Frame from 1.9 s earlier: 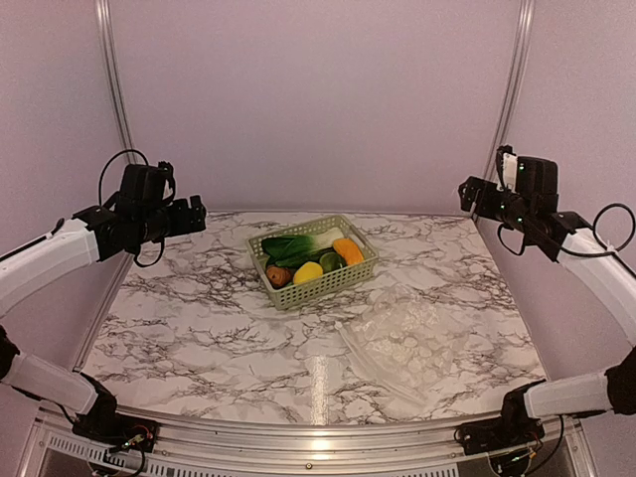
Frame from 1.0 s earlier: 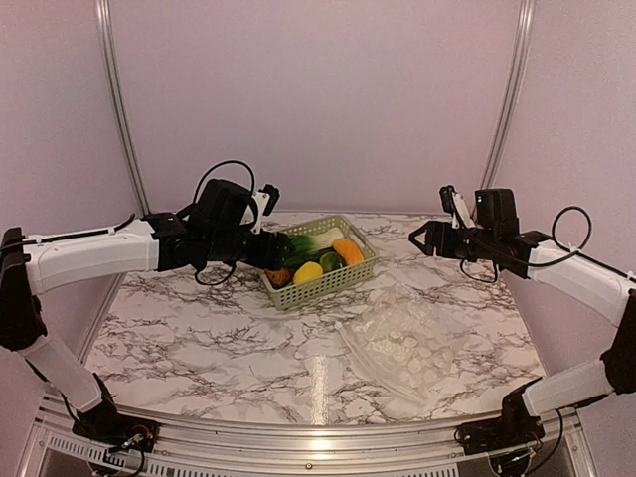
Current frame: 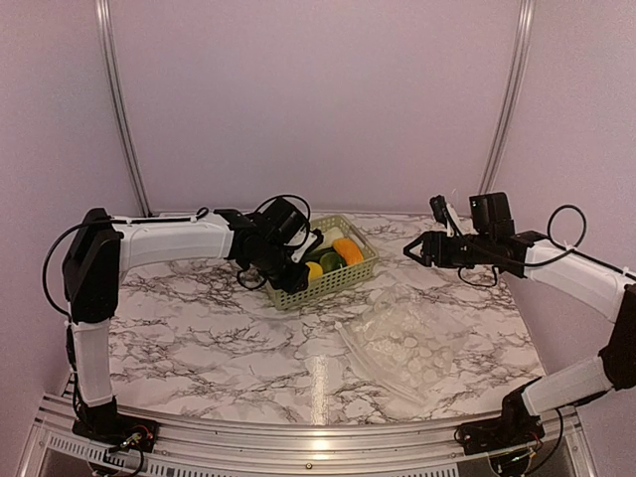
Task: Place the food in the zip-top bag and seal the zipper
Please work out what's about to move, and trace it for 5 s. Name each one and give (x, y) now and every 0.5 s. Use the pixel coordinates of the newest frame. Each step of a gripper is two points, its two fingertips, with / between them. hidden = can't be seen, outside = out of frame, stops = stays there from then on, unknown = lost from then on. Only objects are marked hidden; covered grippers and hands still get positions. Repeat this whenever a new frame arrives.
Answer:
green perforated basket: (312, 262) (312, 262) (311, 261) (271, 267) (220, 285) stops
yellow lemon: (308, 274) (308, 274) (306, 272) (274, 271) (242, 293) stops
round green mango: (332, 263) (332, 263) (330, 262) (294, 259) (248, 273) stops
orange papaya: (348, 251) (348, 251) (348, 251) (305, 243) (244, 253) stops
leafy bok choy: (297, 246) (297, 246) (296, 245) (257, 253) (199, 282) (202, 285) stops
brown potato: hidden hidden hidden (244, 287) (217, 311) (223, 315) stops
robot's left gripper: (297, 283)/(305, 288) (296, 280)/(306, 286) (294, 279)/(299, 283) (279, 284)/(280, 285) (254, 295)/(257, 295) (232, 261)/(272, 255) (207, 211)/(244, 201) (229, 227)/(263, 223) (234, 236)/(266, 230) (244, 247)/(274, 241) (241, 252)/(272, 245)
robot's right gripper: (404, 251)/(420, 253) (403, 258)/(418, 260) (401, 257)/(416, 260) (395, 261)/(408, 264) (368, 275)/(381, 274) (361, 309)/(375, 303) (366, 377)/(382, 363) (384, 379)/(397, 367) (380, 349)/(380, 349) (356, 309)/(365, 301) (373, 358)/(385, 345)

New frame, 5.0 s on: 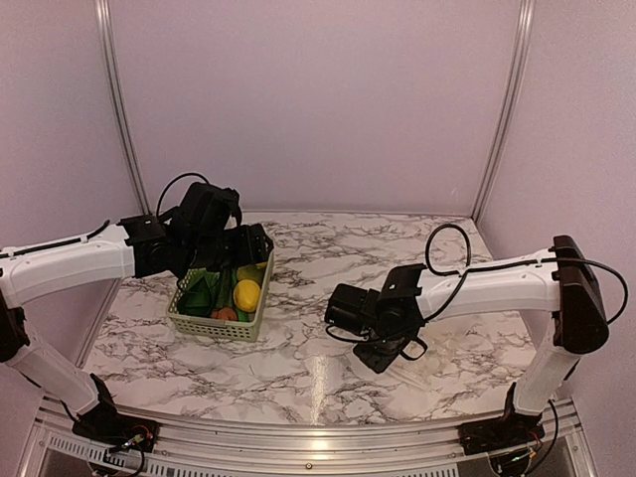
clear zip-top bag: (407, 335) (413, 330) (351, 276) (330, 268) (324, 265) (326, 264) (325, 262) (321, 258) (333, 250) (347, 251) (402, 223)
robot's left gripper: (241, 253)/(272, 245) (240, 254)/(271, 246) (245, 257)/(275, 248) (266, 256)/(291, 246) (281, 262)/(305, 252) (274, 265)/(282, 262) (300, 253)/(300, 253) (302, 253)/(302, 253) (298, 257)/(299, 256) (290, 248)/(313, 245) (250, 256)/(278, 253)
robot's right gripper: (374, 359)/(386, 346) (391, 354)/(393, 352) (338, 282)/(338, 282) (315, 272)/(315, 272) (307, 268)/(307, 268) (314, 261)/(314, 261) (313, 252)/(327, 247) (326, 245)/(326, 245) (358, 221)/(358, 221) (361, 232)/(361, 232) (409, 209)/(409, 209)

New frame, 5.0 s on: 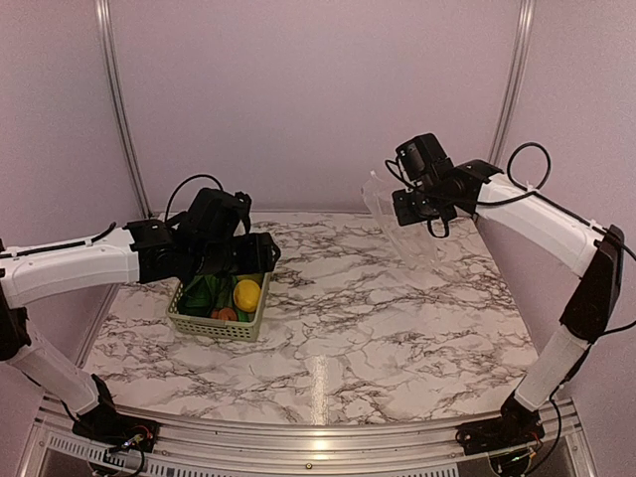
clear zip-top bag: (403, 223) (386, 260) (379, 272) (378, 272) (377, 271) (372, 265) (360, 261) (346, 258) (345, 259) (352, 265) (354, 257)
yellow lemon: (246, 295) (246, 295) (247, 296) (247, 296) (246, 290) (242, 263) (276, 230) (310, 229) (317, 241) (318, 252) (379, 295)
robot's left gripper: (250, 256)/(278, 253) (228, 277)/(256, 268) (230, 289)/(254, 279) (232, 295)/(256, 286) (236, 298)/(256, 290) (228, 264)/(248, 256) (257, 229)/(272, 218) (303, 233)/(314, 224) (310, 244)/(325, 238) (305, 251)/(327, 244) (303, 219)/(330, 208)
robot's right gripper: (409, 209)/(409, 209) (376, 262)/(376, 262) (366, 266)/(366, 266) (366, 266)/(366, 266) (367, 264)/(367, 264) (362, 258)/(362, 258) (348, 253)/(348, 253) (338, 249)/(338, 249) (332, 244)/(332, 244) (330, 242)/(330, 242) (342, 235)/(342, 235)

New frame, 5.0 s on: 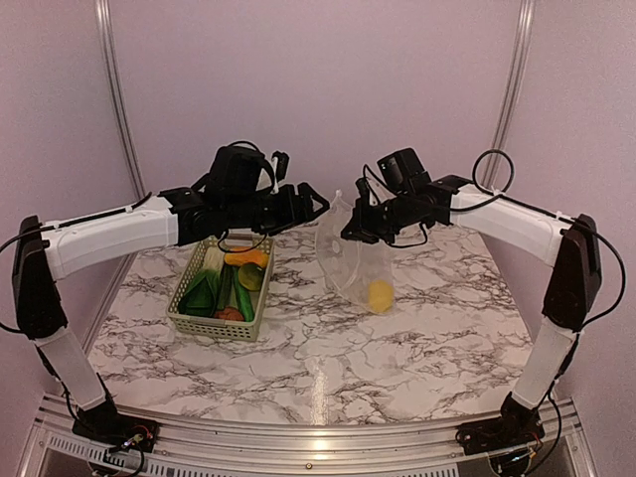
clear zip-top bag: (354, 256) (351, 256) (349, 258) (349, 256) (349, 250) (364, 244) (399, 232) (388, 251) (385, 256) stops
yellow lemon: (380, 296) (376, 295) (372, 294) (365, 295) (355, 298) (368, 292) (425, 267) (411, 281) stops
robot's left gripper: (301, 217)/(327, 207) (291, 245)/(316, 236) (314, 243)/(317, 242) (312, 253)/(313, 252) (298, 235)/(330, 225) (256, 228)/(292, 222) (214, 235)/(254, 232) (217, 267)/(251, 261) (229, 274)/(256, 264) (231, 280)/(255, 270) (239, 280)/(261, 269)
robot's right gripper: (342, 235)/(342, 235) (339, 235)/(339, 235) (332, 242)/(339, 243) (359, 237)/(359, 237) (373, 223)/(373, 223) (385, 222)/(385, 222) (407, 208)/(407, 208) (394, 232)/(394, 232) (383, 237)/(383, 237) stops

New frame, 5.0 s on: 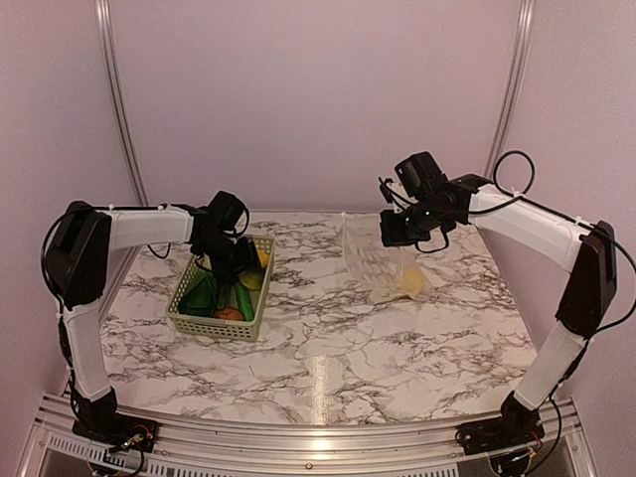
clear zip-top bag: (386, 257) (385, 260) (384, 263) (381, 266) (374, 269) (367, 270) (356, 269) (353, 269) (355, 272) (360, 281) (366, 290)
yellow lemon: (412, 281) (409, 281) (408, 282) (406, 283) (401, 287) (392, 292) (382, 295) (384, 299) stops
round green mango: (250, 276) (254, 276) (255, 270) (254, 252) (275, 236) (325, 244) (341, 275) (360, 280) (360, 281) (359, 285) (359, 289)
robot's left gripper: (239, 280)/(261, 269) (243, 282)/(265, 269) (246, 278)/(263, 269) (234, 256)/(250, 246) (266, 242)/(283, 238) (312, 245)/(328, 243) (315, 253)/(347, 246) (307, 212)/(338, 203) (224, 220)/(257, 210) (191, 245)/(226, 236) (184, 270)/(221, 259)
robot's right gripper: (383, 239)/(383, 239) (386, 242)/(386, 242) (388, 245)/(388, 245) (385, 246)/(385, 246) (376, 250)/(377, 250) (364, 245)/(364, 245) (357, 243)/(357, 243) (356, 243)/(356, 243) (356, 243)/(356, 243) (358, 247)/(358, 247) (380, 276)/(380, 276)

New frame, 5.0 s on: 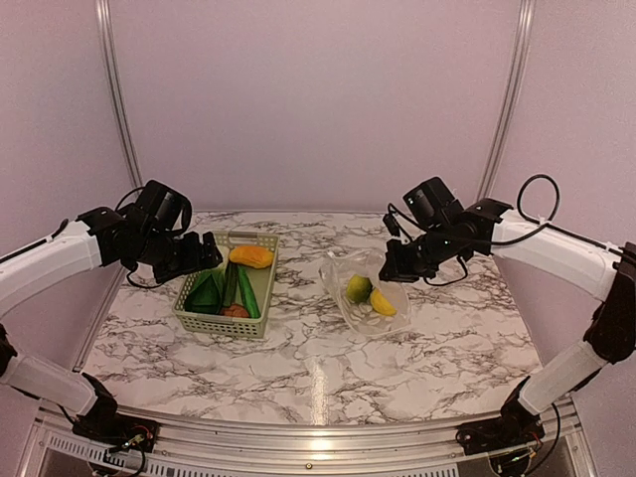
clear zip-top bag: (366, 290) (360, 286) (356, 279) (355, 279) (354, 279) (355, 276) (356, 275) (357, 274) (357, 273) (352, 274) (346, 275)
orange papaya: (251, 256) (251, 256) (251, 256) (251, 256) (251, 256) (251, 256) (251, 256) (251, 257) (245, 245) (257, 230) (273, 213)
robot's left gripper: (184, 270)/(221, 259) (181, 272)/(214, 267) (197, 277)/(227, 274) (230, 268)/(252, 263) (239, 258)/(261, 245) (250, 257)/(263, 237) (252, 268)/(262, 247) (252, 269)/(261, 249) (245, 260)/(255, 242) (238, 238)/(253, 223) (264, 228)/(281, 222)
robot's right gripper: (380, 276)/(380, 276) (368, 266)/(368, 266) (360, 254)/(360, 254) (355, 256)/(355, 256) (355, 256)/(355, 256) (359, 253)/(359, 253) (362, 249)/(362, 250) (366, 248)/(367, 248) (366, 247)/(366, 247) (355, 250)/(356, 250) (344, 248)/(345, 248)

